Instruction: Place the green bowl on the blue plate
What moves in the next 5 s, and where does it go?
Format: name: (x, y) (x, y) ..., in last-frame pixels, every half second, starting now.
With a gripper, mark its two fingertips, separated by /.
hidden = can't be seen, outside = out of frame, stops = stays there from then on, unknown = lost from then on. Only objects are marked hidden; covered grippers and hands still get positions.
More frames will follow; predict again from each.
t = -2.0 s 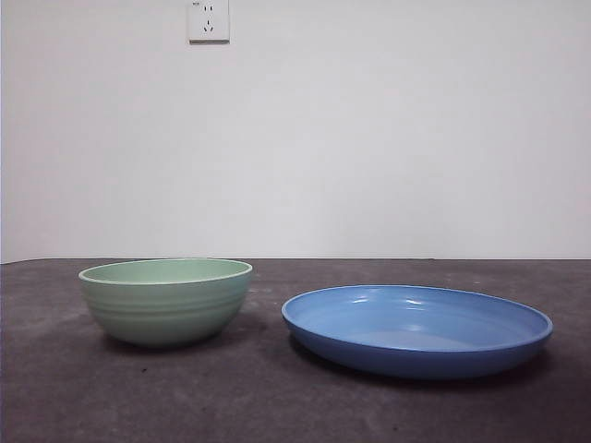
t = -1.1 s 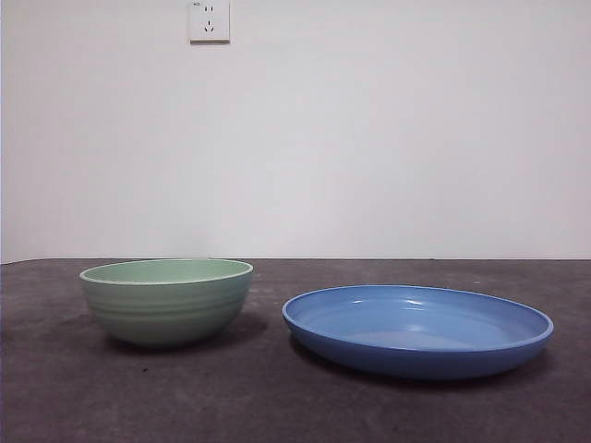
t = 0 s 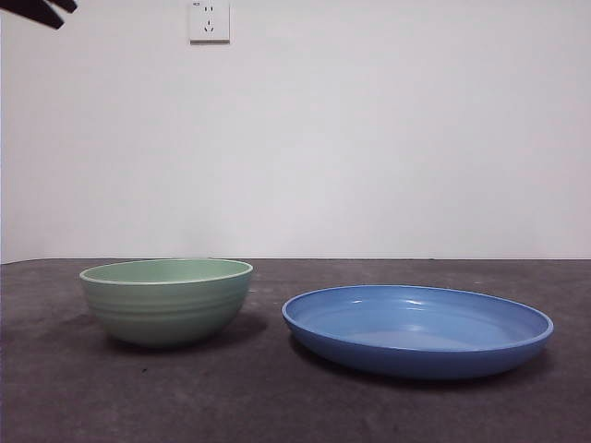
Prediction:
green bowl: (166, 302) (166, 302) (166, 302) (166, 302) (164, 301) (159, 289) (174, 236) (289, 205) (384, 271) (412, 295) (416, 300)
left gripper: (59, 27)/(74, 10) (32, 61)/(96, 1) (25, 145)/(111, 87) (42, 250)/(132, 212) (60, 299)/(132, 272) (81, 280)/(98, 280) (100, 218)/(115, 221) (216, 190)/(228, 190) (303, 251)/(315, 252) (329, 279)/(340, 278) (319, 233)/(376, 221)

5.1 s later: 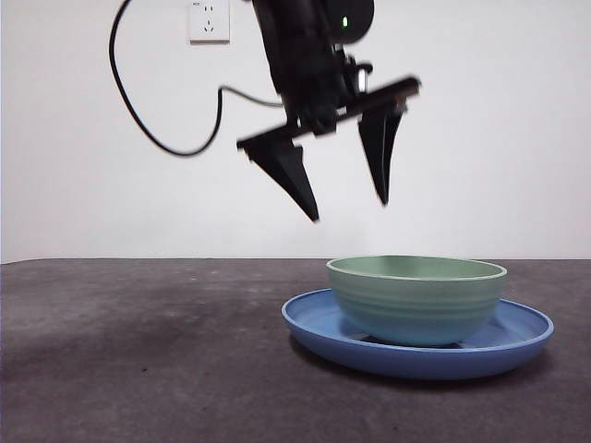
green bowl: (416, 301) (416, 301) (416, 301) (416, 301) (416, 301) (416, 301) (416, 301) (416, 301) (416, 301) (416, 301) (410, 288)
left gripper: (316, 221)/(385, 205) (243, 129)/(337, 104) outside outside outside outside outside outside outside outside outside
right gripper: outside outside outside outside outside outside (563, 66)/(589, 97) (560, 143)/(589, 175) (529, 260)/(580, 290) (501, 318)/(545, 328) (495, 311)/(523, 310)

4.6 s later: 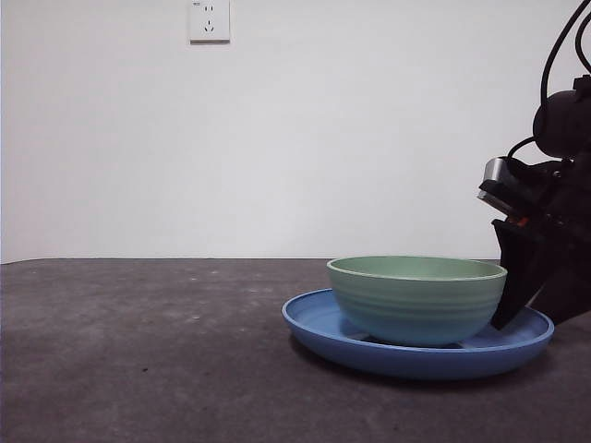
green bowl: (416, 301) (408, 284) (310, 226) (245, 265) (247, 296) (250, 302) stops
blue plate: (417, 332) (412, 319) (305, 258) (238, 302) (239, 332) (242, 337) stops
right gripper: (496, 328)/(536, 332) (495, 306)/(519, 304) (398, 253)/(418, 249) (345, 290)/(364, 287) (340, 312)/(367, 313) (356, 231)/(402, 253) (400, 44)/(474, 104) outside outside outside outside

